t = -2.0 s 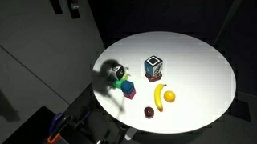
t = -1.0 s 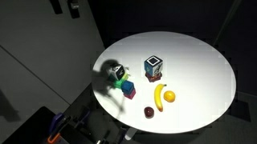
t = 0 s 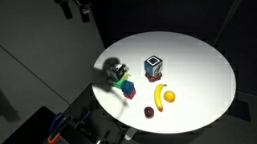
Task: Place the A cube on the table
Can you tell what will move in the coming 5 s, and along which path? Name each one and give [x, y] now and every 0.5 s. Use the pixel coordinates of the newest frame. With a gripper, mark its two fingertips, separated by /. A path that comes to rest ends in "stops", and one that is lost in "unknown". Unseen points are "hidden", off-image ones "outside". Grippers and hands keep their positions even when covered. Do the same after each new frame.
gripper: [86, 23]/[71, 19] [98, 27]/[83, 25] [103, 31]/[88, 28] [105, 31]/[90, 29] [105, 31]/[90, 29] [105, 31]/[90, 29] [105, 31]/[90, 29] [105, 32]/[90, 30] [106, 34]/[91, 32] [110, 44]/[96, 42] [113, 52]/[100, 49]

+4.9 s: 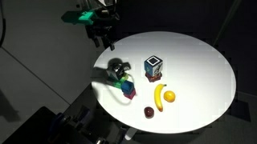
soft cube with letter A: [117, 72] [117, 72] [117, 72] [117, 72] [117, 72] [117, 72] [117, 72] [117, 73] [117, 72] [117, 70] [119, 63]
gripper: [113, 50]/[99, 47] [113, 56]/[100, 54] [116, 60]/[103, 58] [117, 60]/[105, 58] [118, 63]/[107, 61] [119, 66]/[108, 64] [119, 68]/[108, 66] [118, 71]/[108, 69] [117, 72]/[110, 71] [115, 69]/[112, 69] [116, 63]/[114, 62]

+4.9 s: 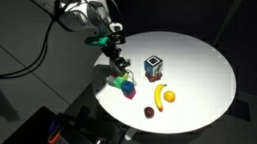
soft cube with letter A: [118, 64] [121, 59] [123, 60] [126, 61] [128, 64] [132, 66] [136, 63] stops
gripper: [116, 64]/[114, 63] [119, 58]/[117, 58] [121, 59]/[119, 58] [124, 60]/[123, 60] [127, 61]/[125, 61] [130, 61]/[121, 60] [128, 58]/[118, 56] [125, 57]/[115, 55] [121, 57]/[111, 56] [115, 58]/[105, 55] [110, 55]/[100, 53]

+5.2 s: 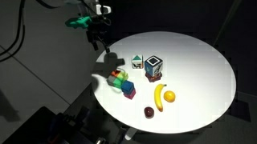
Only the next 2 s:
gripper: [108, 53]/[97, 51] [107, 47]/[96, 44] [106, 43]/[95, 40] stops

